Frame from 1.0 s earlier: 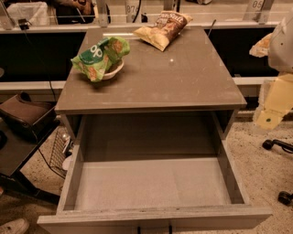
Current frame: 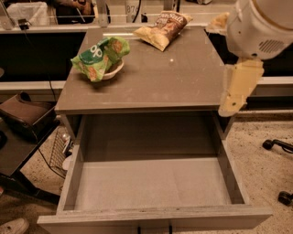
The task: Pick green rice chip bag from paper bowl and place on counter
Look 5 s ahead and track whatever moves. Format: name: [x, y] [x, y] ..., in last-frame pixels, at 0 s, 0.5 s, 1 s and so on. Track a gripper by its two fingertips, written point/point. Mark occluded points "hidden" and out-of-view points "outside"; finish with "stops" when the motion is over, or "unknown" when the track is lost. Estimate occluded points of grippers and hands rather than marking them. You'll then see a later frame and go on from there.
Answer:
robot gripper with yellow fingers: [224, 114]/[207, 30] [207, 107]/[175, 16] [196, 92]/[159, 9] [172, 73]/[129, 6] [157, 66]/[112, 10] [150, 62]/[103, 13] [141, 58]/[94, 14] [134, 58]/[88, 21] [128, 64]/[88, 33] [118, 62]/[96, 40] [111, 58]/[100, 44]

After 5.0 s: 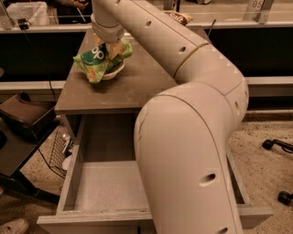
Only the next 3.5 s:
green rice chip bag: [103, 59] [100, 48] [101, 28] [130, 22] [155, 27] [179, 39] [188, 49] [190, 59]
robot gripper with yellow fingers: [111, 58]/[100, 44] [109, 46]/[97, 33] [111, 25]/[98, 13] [139, 20]/[131, 6] [164, 27]/[159, 13] [187, 40]/[184, 26] [195, 47]/[193, 32] [195, 51]/[192, 33]

